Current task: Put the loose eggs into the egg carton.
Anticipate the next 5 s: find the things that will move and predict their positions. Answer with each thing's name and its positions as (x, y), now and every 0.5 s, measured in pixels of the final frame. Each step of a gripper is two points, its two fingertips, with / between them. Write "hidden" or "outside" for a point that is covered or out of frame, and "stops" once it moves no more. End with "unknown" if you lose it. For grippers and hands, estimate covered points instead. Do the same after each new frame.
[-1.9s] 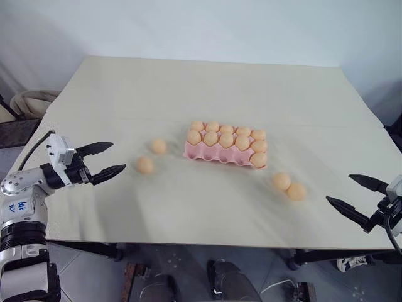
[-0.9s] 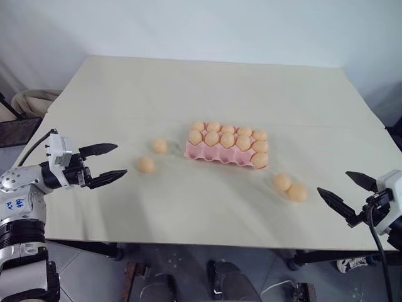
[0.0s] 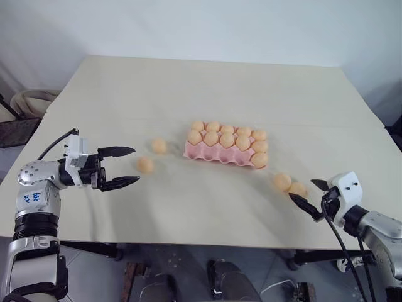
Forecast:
light brown egg: (297, 192) (302, 190) (310, 157) (260, 149) (245, 152) (241, 160) (241, 160) (239, 160) stops
light brown egg: (282, 182) (282, 182) (281, 181) (283, 182) hidden (284, 181) (284, 181) (282, 181) (284, 180) (286, 180) (265, 143)
left gripper: (136, 150)/(140, 177) (136, 147)/(141, 174) (136, 147)/(141, 174) (137, 146)/(143, 174) (136, 147)/(143, 176) (139, 141)/(145, 169) (139, 140)/(146, 168) stops
right gripper: (310, 180)/(288, 193) (309, 182)/(289, 189) (316, 149)/(294, 159) (267, 143)/(246, 151) (252, 148)/(233, 157) (261, 127)/(240, 147) (335, 177)/(315, 200) (318, 169)/(295, 184) (305, 171)/(284, 181) (293, 176)/(276, 181) (272, 139)/(254, 145)

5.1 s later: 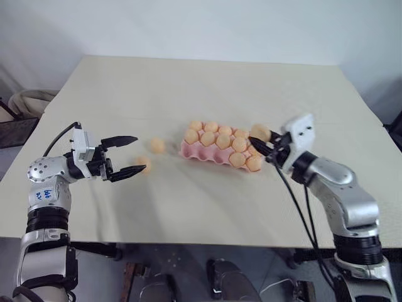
light brown egg: (260, 134) (238, 146) (221, 156) (221, 156) (221, 156) (222, 156) (223, 156) (224, 157) (225, 157) stops
light brown egg: (143, 165) (143, 165) (143, 165) (143, 165) (144, 164) (146, 164) (146, 164) (148, 164) (170, 157) (199, 146) (204, 149)
left gripper: (138, 138)/(146, 165) (135, 141)/(145, 168) (132, 143)/(143, 169) (92, 132)/(117, 150) (50, 170)/(83, 175) (107, 159)/(135, 168) (135, 150)/(160, 158) (141, 156)/(161, 161) (166, 149)/(180, 155) (188, 138)/(203, 146) (172, 141)/(192, 150)
right gripper: (267, 130)/(248, 137) (242, 135)/(224, 150) (220, 138)/(204, 159) (271, 130)/(256, 157) (308, 150)/(293, 175) (306, 148)/(292, 174) (305, 152)/(290, 177) (306, 150)/(290, 175) (306, 150)/(289, 175) (306, 152)/(289, 177) (307, 154)/(290, 178)

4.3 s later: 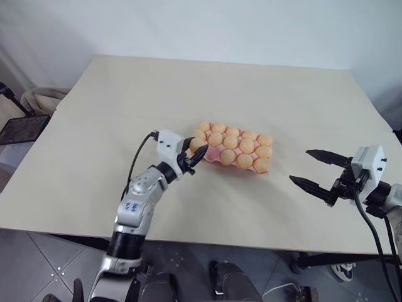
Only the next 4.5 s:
light brown egg: (197, 145) (202, 148) (207, 150) (212, 152) stops
light brown egg: hidden hidden hidden (167, 145) (167, 145) (166, 145) (167, 145) (173, 146) (187, 146) (199, 147)
left gripper: (194, 137)/(208, 145) (179, 140)/(196, 149) (163, 142)/(185, 153) (143, 152)/(167, 164) (138, 143)/(162, 152) (147, 134)/(169, 143) (160, 133)/(179, 144) (167, 136)/(183, 147) (184, 134)/(199, 148) (199, 133)/(211, 150)
right gripper: (305, 152)/(289, 176) (306, 153)/(290, 178) (307, 154)/(291, 179) (308, 154)/(291, 178) (305, 152)/(289, 176) (303, 153)/(288, 177) (303, 156)/(287, 180) (304, 157)/(288, 181) (308, 158)/(290, 182) (312, 158)/(293, 181)

